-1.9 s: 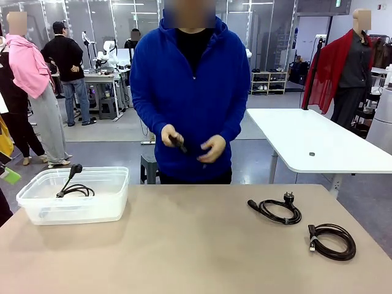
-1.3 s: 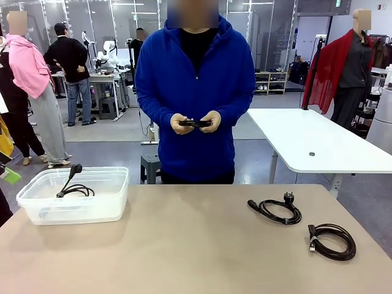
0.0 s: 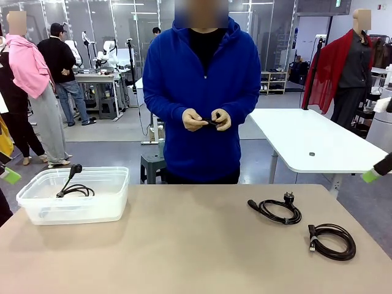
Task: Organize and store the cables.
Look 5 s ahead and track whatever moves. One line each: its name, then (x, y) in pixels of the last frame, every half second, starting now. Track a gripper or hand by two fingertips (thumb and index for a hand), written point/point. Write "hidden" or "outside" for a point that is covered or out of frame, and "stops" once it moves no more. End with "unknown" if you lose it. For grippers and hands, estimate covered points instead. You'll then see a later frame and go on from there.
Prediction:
coiled black USB cable: (208, 121) (204, 124) (203, 126) (202, 128) (201, 128) (202, 126) (207, 124) (243, 130) (277, 123) hidden (277, 131)
hand on the left: (201, 119)/(207, 123) (200, 121)/(205, 127) (197, 125)/(202, 130) (194, 128)/(200, 132) (197, 124)/(201, 132) (198, 122)/(202, 130) (198, 124)/(203, 129) (240, 134)/(244, 139) outside outside outside
hand on the right: (214, 118)/(216, 122) (209, 121)/(211, 127) (207, 122)/(209, 132) (204, 123)/(208, 137) (207, 126)/(206, 137) (216, 126)/(206, 132) (210, 117)/(208, 127) (243, 124)/(238, 129) (271, 116)/(280, 116) outside (274, 127)/(285, 126)
robot's right gripper: (385, 171)/(369, 180) (351, 162)/(334, 170) (320, 167)/(305, 176) (307, 173)/(293, 182) (308, 173)/(293, 182) (305, 174)/(291, 183) (295, 183)/(285, 195) (291, 191)/(285, 205) (288, 201)/(286, 216) (286, 205)/(286, 221) (286, 207)/(287, 223)

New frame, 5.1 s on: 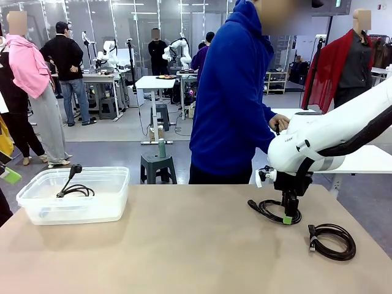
coiled black power cord: (278, 209) (278, 209) (278, 209) (278, 209) (277, 209) (279, 206) (280, 203) (281, 200) (281, 200) (281, 200) (255, 197)
coiled black USB cable: (277, 131) (277, 132) (253, 134) (228, 135) (204, 137) (208, 132) (211, 128) (214, 125) (214, 124) (209, 121) hidden
hand on the left: outside outside outside outside (204, 126)/(202, 130) (208, 123)/(205, 128) (212, 120)/(208, 125) (215, 118)/(211, 123) (217, 117)/(214, 122) (209, 113)/(203, 125) (207, 113)/(202, 125)
hand on the right: (274, 127)/(285, 126) (273, 129)/(285, 127) (250, 129)/(259, 130) (227, 129)/(233, 134) (205, 129)/(208, 137) (211, 124)/(211, 134) (217, 119)/(214, 132) (222, 115)/(216, 130) (224, 117)/(215, 130) (221, 112)/(211, 127) outside
robot's right gripper: (286, 207)/(288, 223) (287, 208)/(292, 224) (285, 213)/(290, 229) (286, 217)/(290, 230) (286, 219)/(288, 225) (287, 221)/(287, 221) (286, 211)/(287, 214) (291, 196)/(292, 199) (290, 196)/(291, 199) (290, 196)/(291, 199) (267, 188)/(267, 192)

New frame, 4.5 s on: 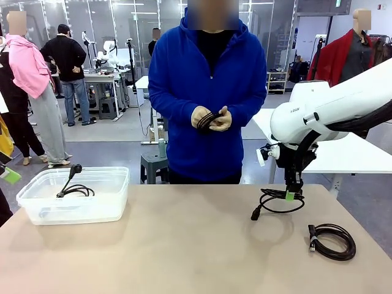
coiled black power cord: (281, 200) (255, 197) (230, 195) (208, 195) (201, 204) (194, 214) (194, 217) stops
hand on the left: (209, 113)/(203, 125) (207, 113)/(202, 125) (205, 114)/(202, 125) (198, 113)/(197, 122) (205, 111)/(203, 118) (213, 110)/(209, 113) (211, 113)/(209, 116) (210, 116)/(209, 119) (205, 113)/(204, 119) (200, 112)/(201, 119) (203, 112)/(204, 118)
hand on the right: (221, 112)/(211, 127) outside outside outside outside (217, 111)/(215, 122) (216, 114)/(213, 124) (215, 116)/(212, 126) (216, 114)/(214, 122) (221, 110)/(217, 118) outside
robot's right gripper: (290, 196)/(291, 199) (267, 188)/(267, 192) (238, 184)/(238, 187) (212, 188)/(212, 192) (201, 209)/(201, 213) (197, 222)/(198, 226) (194, 232)/(194, 237) (192, 223)/(194, 238) (194, 207)/(195, 224) (197, 205)/(198, 222) (207, 194)/(207, 211)

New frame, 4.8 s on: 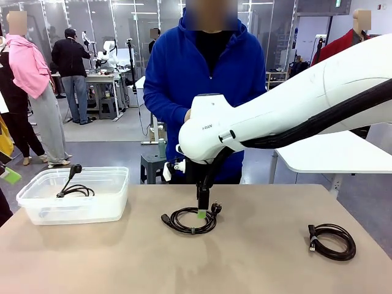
coiled black USB cable: hidden hidden hidden (210, 113) (211, 114) (212, 115) (212, 115) (211, 115) (210, 117) (208, 122) (207, 126)
hand on the left: (202, 113)/(203, 119) (205, 111)/(206, 116) (209, 109)/(208, 114) (212, 108)/(210, 111) (213, 110)/(211, 113) (214, 111)/(211, 115) (213, 111)/(212, 115) (212, 111)/(212, 115) (210, 113)/(211, 117) (206, 118)/(208, 123) (203, 123)/(205, 129)
hand on the right: outside outside outside (213, 108)/(211, 114) (214, 110)/(212, 115) (214, 111)/(213, 116) (214, 110)/(213, 115) (213, 109)/(213, 115) (212, 111)/(214, 117) (210, 116)/(213, 123) (208, 122)/(212, 129)
robot's left gripper: (16, 179)/(10, 162) (24, 183)/(19, 164) (36, 179)/(33, 157) (57, 175)/(57, 151) (96, 167)/(98, 142) (140, 188)/(143, 163) (163, 200)/(166, 176) (167, 202)/(168, 178) (167, 202)/(168, 178) (173, 202)/(174, 178) (186, 203)/(187, 183)
robot's right gripper: (201, 200)/(201, 217) (225, 176)/(221, 192) (274, 156)/(265, 170) (312, 147)/(303, 164) (335, 147)/(331, 165) (336, 151)/(333, 169) stops

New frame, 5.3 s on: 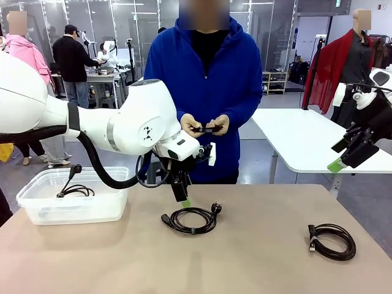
coiled black power cord: (194, 219) (194, 219) (194, 219) (194, 219) (194, 219) (194, 219) (194, 219) (194, 219) (194, 218) (193, 212) (190, 207)
coiled black USB cable: (206, 129) (230, 148) (254, 167) (269, 193) (277, 206) (275, 208) (269, 209) (266, 208) stops
hand on the left: (200, 126)/(203, 133) (182, 145)/(182, 152) (164, 165)/(160, 172) (173, 171)/(169, 179) (170, 171)/(167, 179) outside outside outside outside (165, 181)/(162, 188) (168, 180)/(165, 187)
hand on the right: (207, 126)/(212, 133) (229, 144)/(241, 149) (250, 163)/(270, 165) (265, 182)/(288, 191) (287, 201)/(298, 205) (283, 206)/(294, 207) (280, 199)/(291, 204) (274, 190)/(282, 197) (250, 175)/(254, 178) (239, 169)/(243, 172) (239, 174)/(242, 177)
robot's left gripper: (187, 203)/(188, 183) (187, 205)/(190, 187) (195, 209)/(196, 191) (196, 213)/(196, 197) (196, 226)/(195, 210) (195, 233)/(194, 217) (194, 233)/(193, 227) (192, 232)/(192, 232) (193, 232)/(192, 229) (191, 209)/(191, 206) (187, 198)/(187, 195)

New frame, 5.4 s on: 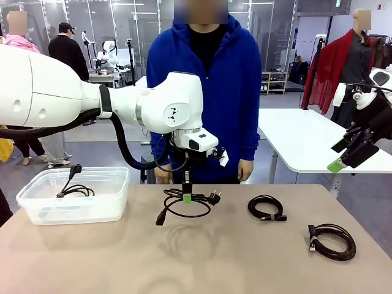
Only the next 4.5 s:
coiled black power cord: (187, 203) (177, 187) (154, 165) (123, 159) (85, 159) (70, 161) (70, 172) (75, 189) (77, 194) (75, 196)
hand on the left: (171, 179)/(167, 186) (183, 178)/(179, 184) (182, 177)/(179, 183) (172, 176)/(168, 182) (160, 179)/(156, 184) (157, 180)/(153, 185) (159, 179)/(155, 185) (163, 179)/(159, 185) stops
hand on the right: (239, 178)/(242, 181) (248, 181)/(252, 185) (247, 181)/(251, 185) (234, 181)/(238, 185) (221, 181)/(225, 185) (219, 181)/(223, 185) (221, 181)/(225, 185) (225, 181)/(229, 185) stops
robot's left gripper: (187, 199)/(187, 196) (176, 180)/(177, 177) (152, 159)/(153, 155) (110, 149)/(112, 145) (76, 153)/(76, 149) (61, 154)/(61, 150) (62, 172)/(62, 168) (70, 193)/(70, 190) (69, 201)/(69, 197) (64, 203)/(63, 187)

